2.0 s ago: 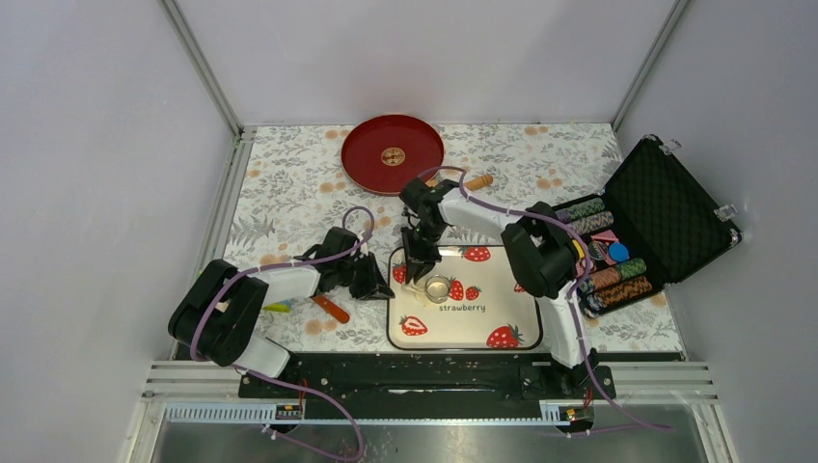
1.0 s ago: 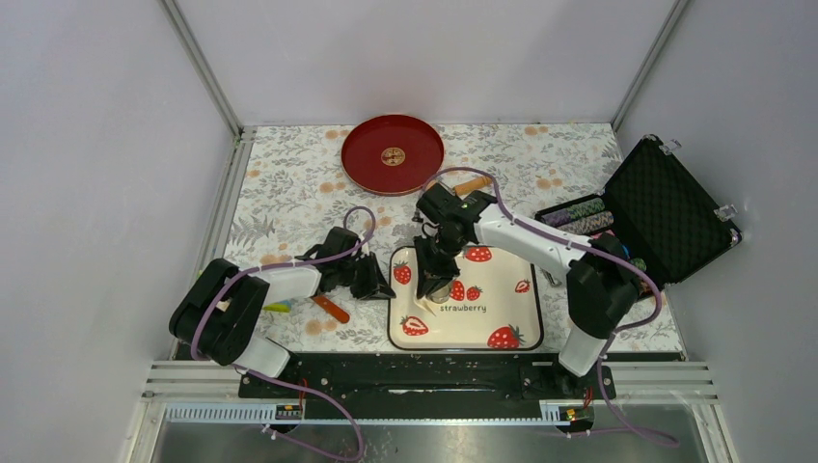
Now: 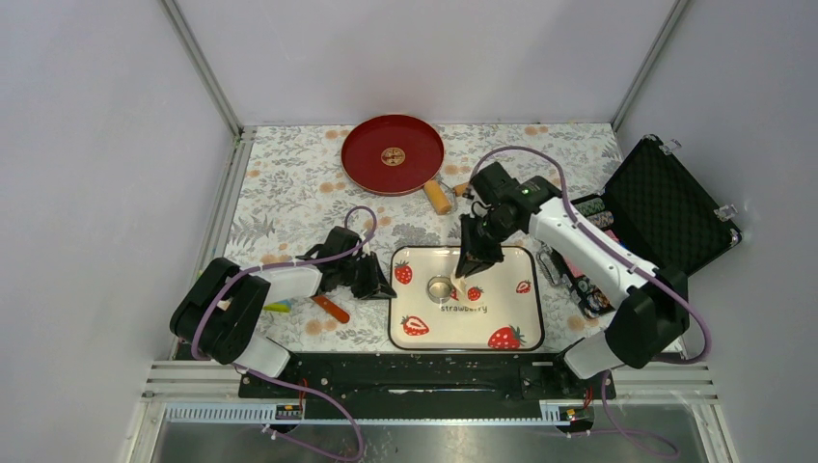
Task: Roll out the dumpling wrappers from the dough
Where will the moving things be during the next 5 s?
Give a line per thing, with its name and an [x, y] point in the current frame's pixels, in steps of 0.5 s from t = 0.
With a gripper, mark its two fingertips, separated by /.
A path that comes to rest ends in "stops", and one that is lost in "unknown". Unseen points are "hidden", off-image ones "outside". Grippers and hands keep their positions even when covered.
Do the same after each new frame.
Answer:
pale dough scrap: [458, 289] [469, 241] [479, 230] [490, 220] [494, 218] [495, 216] hidden hidden hidden hidden hidden
metal ring cutter: [440, 289] [440, 289] [440, 289] [440, 289] [440, 289] [440, 289] [440, 289] [440, 289] [440, 289] [440, 285] [441, 260]
robot's right gripper: [458, 275]/[459, 275] [468, 225]/[470, 225] [473, 181]/[474, 181] [487, 199]/[488, 199] [501, 208]/[518, 209] [506, 206]/[537, 208] [477, 254]/[507, 255] [443, 285]/[464, 286] [445, 293]/[452, 293] [452, 293]/[454, 293] [451, 266]/[453, 266]

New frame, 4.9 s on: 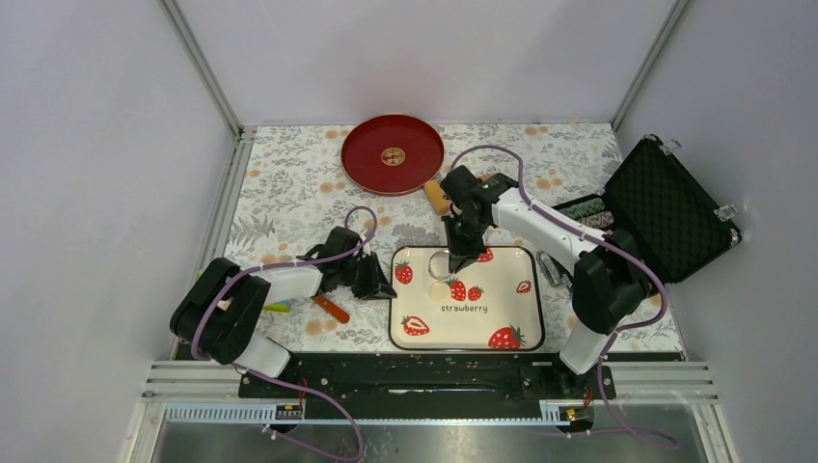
metal ring cutter: [441, 266] [443, 232] [458, 208] [462, 214] [464, 222] stops
robot's left gripper: [394, 295]/[396, 295] [394, 295]/[396, 295] [394, 295]/[396, 295] [394, 295]/[396, 295] [394, 295]/[396, 295] [394, 295]/[396, 295] [394, 295]/[396, 295] [382, 293]/[397, 287] [342, 284]/[366, 271] [312, 313]/[335, 300] [319, 307]/[328, 302]
robot's right gripper: [451, 270]/[453, 270] [450, 239]/[452, 239] [472, 206]/[474, 206] [472, 220]/[474, 220] [469, 221]/[477, 222] [471, 232]/[488, 233] [483, 273]/[505, 277] [486, 283]/[515, 287] [487, 283]/[520, 288] [489, 286]/[521, 291] [490, 291]/[523, 296]

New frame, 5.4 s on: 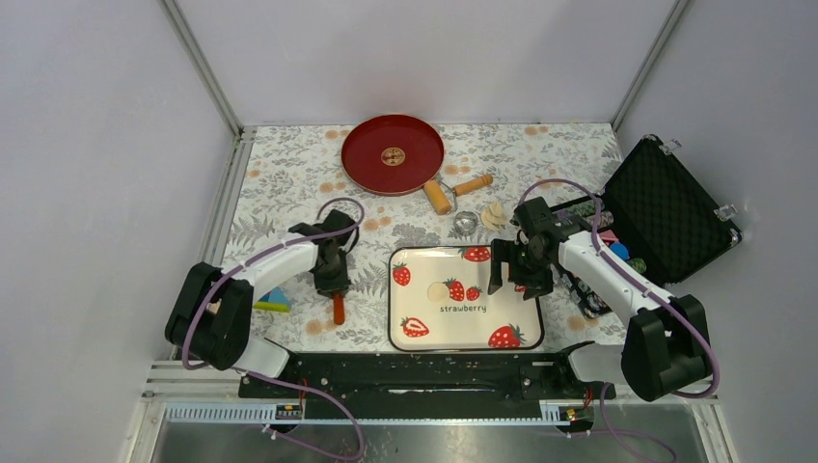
metal scraper with orange handle: [336, 281] [346, 279] [352, 278] [352, 277] [351, 269] [361, 241] [380, 234] [386, 257] [377, 273] [380, 280] [384, 278]
robot's left gripper: [334, 295]/[341, 294] [342, 286]/[361, 287] [343, 294]/[359, 293] [350, 296]/[356, 296] [347, 285]/[355, 285] [355, 268]/[362, 269] [362, 258]/[368, 263] [354, 269]/[356, 277] [343, 280]/[344, 288] [348, 284]/[348, 292] [350, 282]/[351, 290]
robot's right gripper: [490, 291]/[523, 296] [489, 291]/[522, 296] [489, 291]/[523, 296] [487, 290]/[521, 296] [486, 288]/[519, 295] [486, 287]/[519, 294] [481, 274]/[513, 281] [480, 272]/[511, 279] [480, 275]/[512, 281] [459, 276]/[485, 282] [423, 275]/[435, 278]

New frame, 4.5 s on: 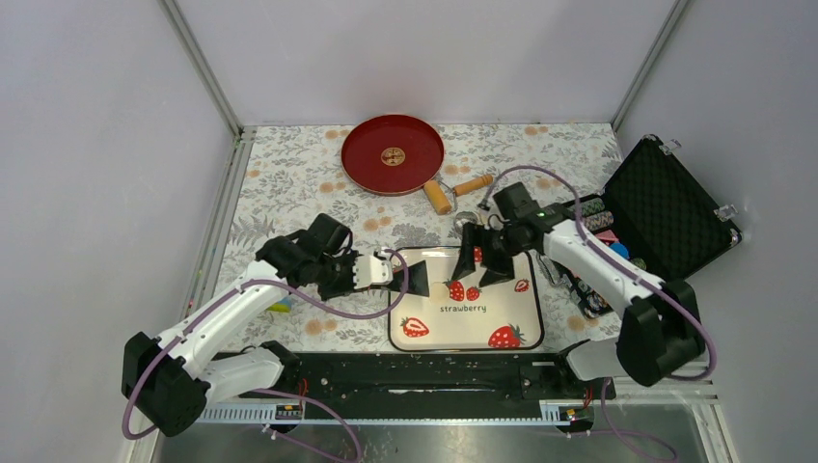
robot's right gripper: [453, 277]/[478, 283] [422, 276]/[435, 279] [421, 282]/[434, 284] [424, 274]/[449, 278] [483, 267]/[513, 276] [517, 270]/[548, 285] [516, 273]/[547, 288] [516, 277]/[547, 292] [514, 280]/[545, 294] stops

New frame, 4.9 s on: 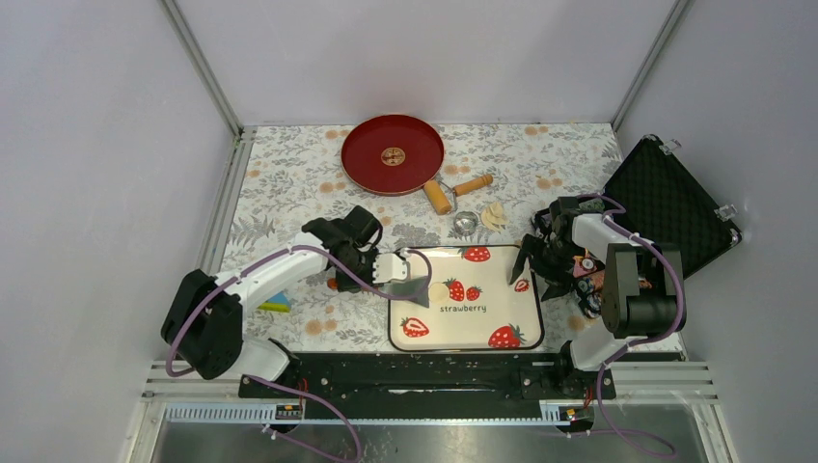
round dough wrapper: [438, 292] [440, 292] [440, 292] [441, 292] [441, 290] [441, 290] [442, 288] [453, 287] [460, 281] [462, 276] [459, 272]
metal scraper with orange handle: [380, 288] [381, 288] [381, 289] [382, 289] [387, 287] [388, 287] [393, 285] [406, 288] [413, 282] stops
robot's left gripper: [357, 282]/[356, 290] [358, 282]/[358, 290] [359, 283]/[359, 291] [361, 284]/[361, 291] [366, 282]/[366, 289] [368, 281]/[368, 289] [373, 281]/[374, 289] [385, 287]/[386, 294] [391, 283]/[392, 290] stops
robot's right gripper: [511, 283]/[541, 298] [510, 283]/[539, 299] [509, 284]/[538, 299] [509, 284]/[537, 299] [508, 284]/[537, 300] [507, 285]/[536, 300] [507, 285]/[536, 300] [507, 285]/[536, 300] [506, 285]/[535, 300] [506, 282]/[536, 298] [505, 266]/[536, 279]

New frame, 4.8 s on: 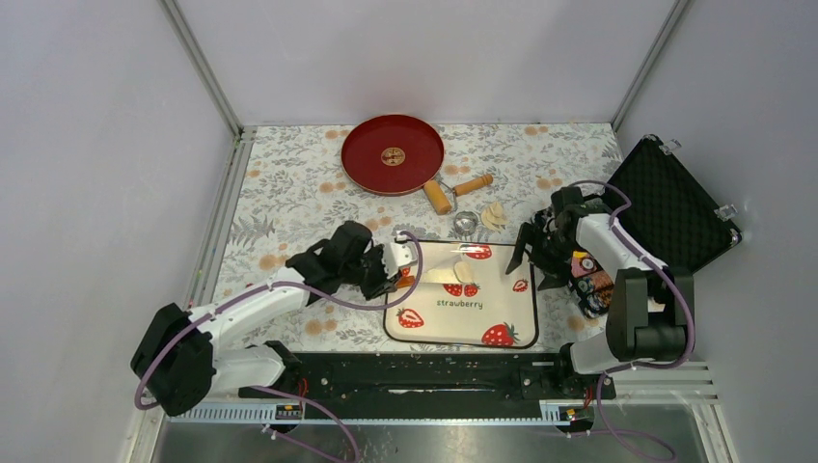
metal ring cutter: [465, 224] [465, 224] [465, 224] [465, 224] [465, 224] [465, 224] [465, 224] [465, 224] [465, 224] [467, 225] [482, 231]
round dough wrapper: [464, 272] [449, 270] [433, 268] [427, 271] [429, 272] [429, 271] [429, 264] [424, 257] [416, 231] [407, 211] [404, 205]
metal scraper with orange handle: [417, 275] [404, 278] [392, 281] [385, 281] [385, 282] [384, 281] [383, 276] [380, 273] [374, 252] [368, 237] [364, 234]
round red plate: [392, 155] [392, 155] [392, 155] [392, 155] [392, 155] [392, 155] [392, 155] [392, 155] [392, 155] [394, 159] [400, 174]
robot's left gripper: [394, 279]/[396, 287] [381, 270]/[385, 276] [373, 270]/[376, 276] [374, 279]/[382, 297] [368, 278]/[375, 298] [366, 287]/[369, 294] [366, 280]/[369, 287] [362, 279]/[365, 286] [354, 266]/[358, 273] [347, 246]/[352, 253] [345, 246]/[350, 252]
robot's right gripper: [507, 272]/[537, 287] [493, 242]/[524, 253] [452, 206]/[481, 214] [450, 213]/[479, 221] [449, 213]/[477, 222] [434, 195]/[460, 206] [411, 171]/[421, 179] [415, 178]/[415, 178] [413, 184]/[413, 184] [412, 190]/[412, 190] [420, 212]/[420, 212]

